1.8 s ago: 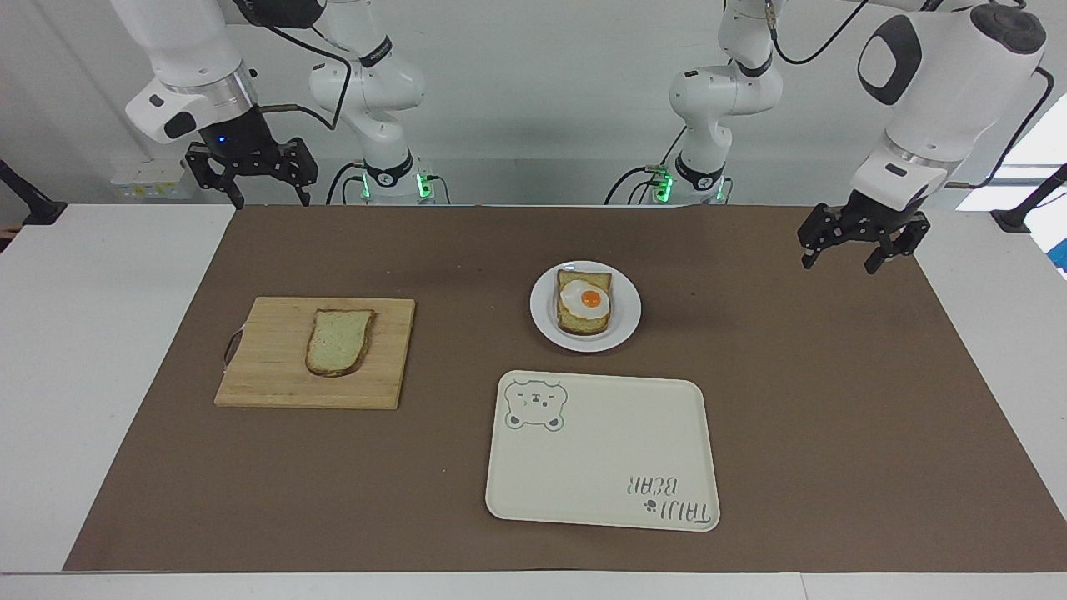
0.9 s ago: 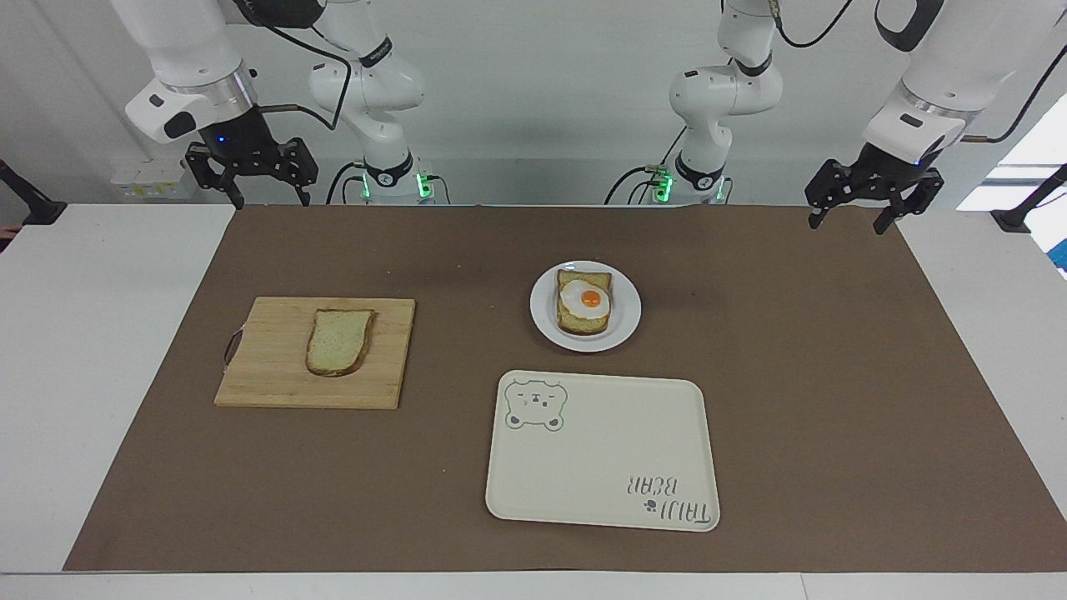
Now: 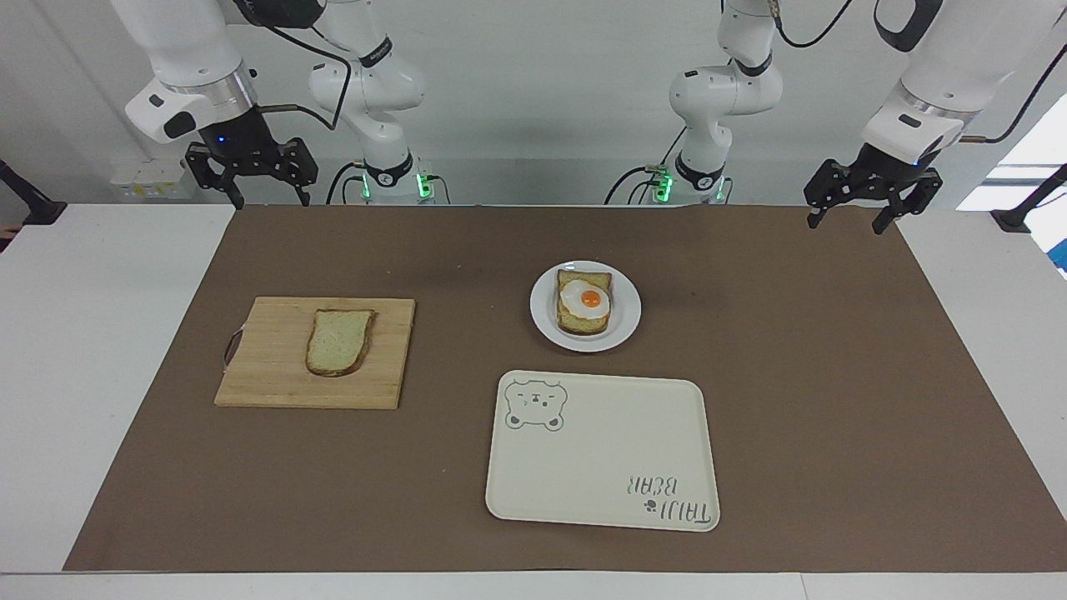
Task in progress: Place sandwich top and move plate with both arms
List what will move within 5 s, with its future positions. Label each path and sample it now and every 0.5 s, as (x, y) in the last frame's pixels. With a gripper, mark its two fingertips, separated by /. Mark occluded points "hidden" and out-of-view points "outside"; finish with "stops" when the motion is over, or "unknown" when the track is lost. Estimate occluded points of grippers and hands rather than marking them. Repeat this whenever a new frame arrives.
plain bread slice: (340, 342) (340, 342) (340, 342) (340, 342) (340, 342) (340, 342) (340, 342) (340, 342) (351, 337) (390, 317) (465, 303)
robot's right gripper: (242, 205)/(303, 202) (241, 205)/(302, 203) (228, 242)/(288, 239) (256, 309)/(310, 303) (274, 345)/(322, 341) (287, 353)/(330, 349) (304, 355)/(326, 352) (313, 354)/(316, 354) (319, 347)/(322, 346) (359, 326)/(361, 326) (436, 312)/(438, 312)

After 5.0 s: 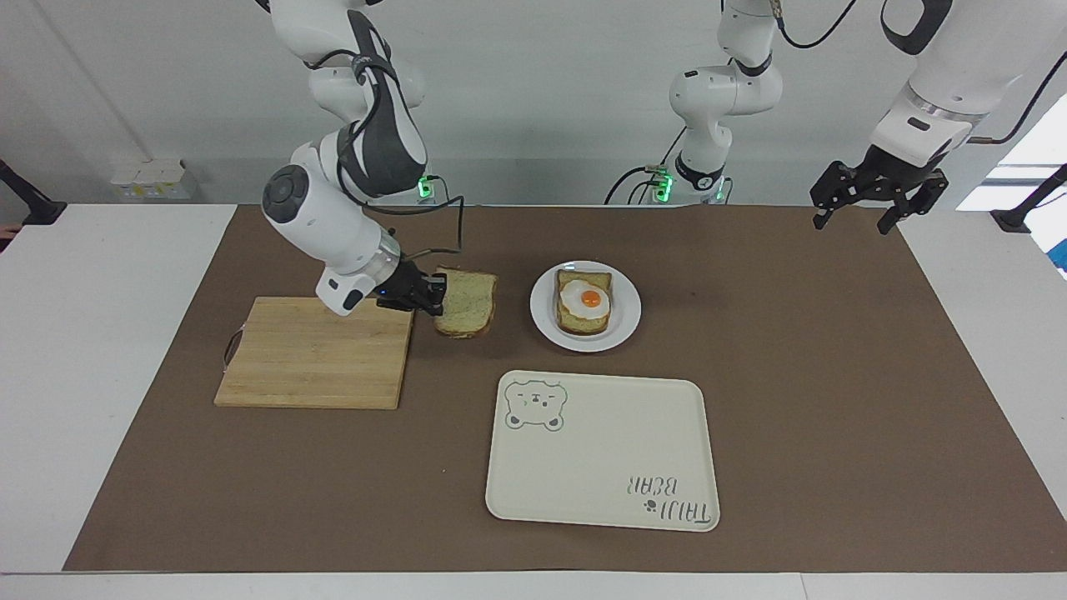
plain bread slice: (465, 303) (528, 283) (569, 285) (591, 290) stops
robot's left gripper: (820, 225)/(879, 229) (820, 225)/(879, 229) (820, 225)/(879, 229) (820, 225)/(879, 229) (820, 225)/(879, 229) (820, 225)/(879, 229) (820, 225)/(879, 229) (819, 225)/(879, 229) (764, 232)/(822, 242) (701, 291)/(749, 303) (658, 306)/(698, 319)
robot's right gripper: (436, 312)/(438, 312) (502, 295)/(504, 294) (564, 299)/(566, 298) (572, 298)/(574, 297) (568, 309)/(570, 308) (570, 308)/(573, 307) (547, 318)/(576, 308) (474, 333)/(521, 320) (401, 328)/(452, 320) (347, 321)/(404, 318) (319, 280)/(379, 279)

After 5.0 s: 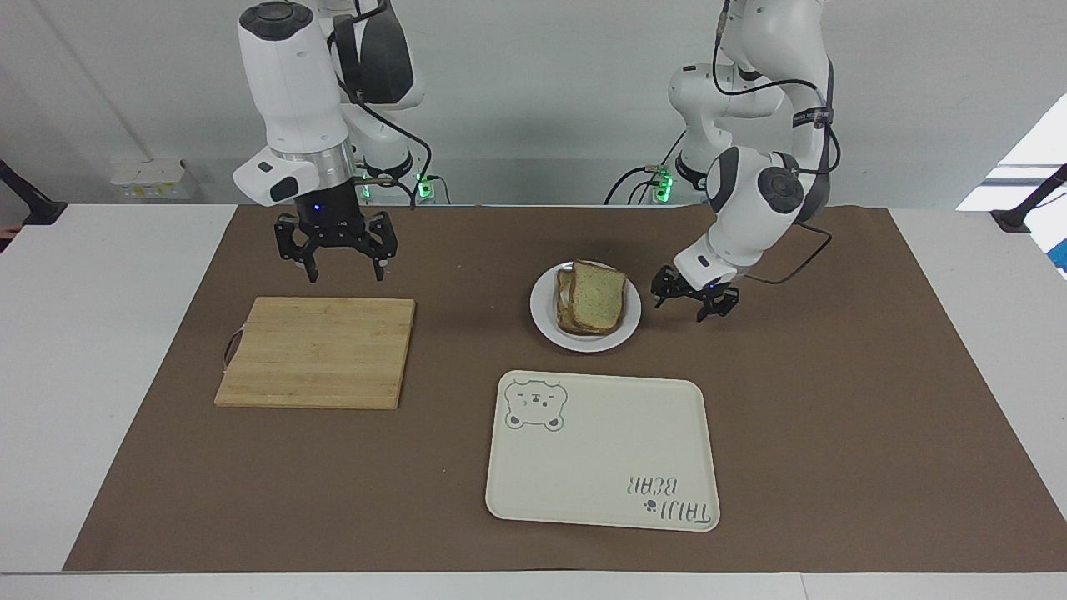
plain bread slice: (597, 297) (597, 297) (597, 297) (591, 295) (586, 293) (585, 292) (588, 293) (594, 290) (597, 306) (596, 344) (595, 382)
white round plate: (585, 307) (585, 307) (585, 307) (580, 306) (575, 304) (576, 302) (580, 303) (585, 300) (586, 318) (584, 356) (582, 393)
bread slice with fried egg: (584, 302) (584, 302) (583, 302) (579, 301) (575, 299) (575, 298) (579, 299) (583, 297) (584, 314) (582, 351) (581, 388)
robot's left gripper: (658, 306)/(698, 319) (642, 305)/(667, 314) (626, 303)/(647, 311) (619, 303)/(636, 310) (613, 303)/(622, 307) (613, 297)/(617, 299) (622, 297)/(625, 299) (631, 296)/(633, 298) (635, 324)/(637, 327) (633, 381)/(635, 383) (629, 400)/(632, 402)
robot's right gripper: (319, 280)/(379, 279) (305, 257)/(368, 257) (265, 226)/(327, 229) (221, 207)/(280, 216) (199, 204)/(260, 210) (222, 210)/(283, 212) (226, 209)/(287, 211) (221, 192)/(283, 195) stops

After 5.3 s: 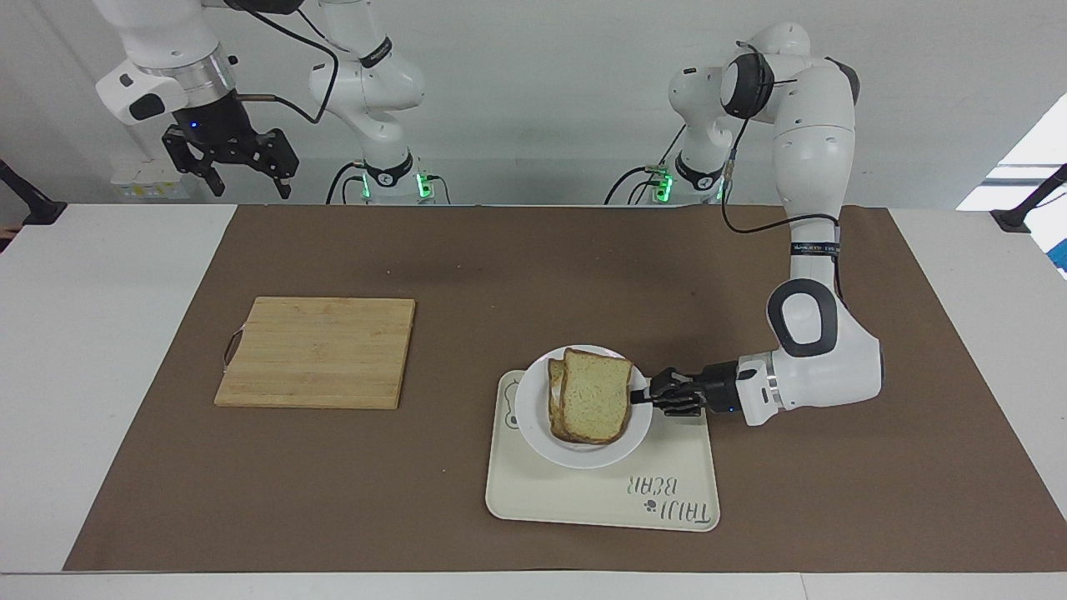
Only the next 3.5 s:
plain bread slice: (595, 395) (592, 410) (602, 420) stops
white round plate: (584, 407) (584, 420) (589, 428) stops
bread slice with fried egg: (582, 402) (582, 415) (587, 423) stops
robot's left gripper: (625, 402)/(627, 404) (638, 416)/(642, 419) (675, 418)/(703, 432) (738, 398)/(786, 415) (809, 333)/(869, 341) (816, 247)/(875, 249) (806, 226)/(864, 227) (806, 224)/(863, 225)

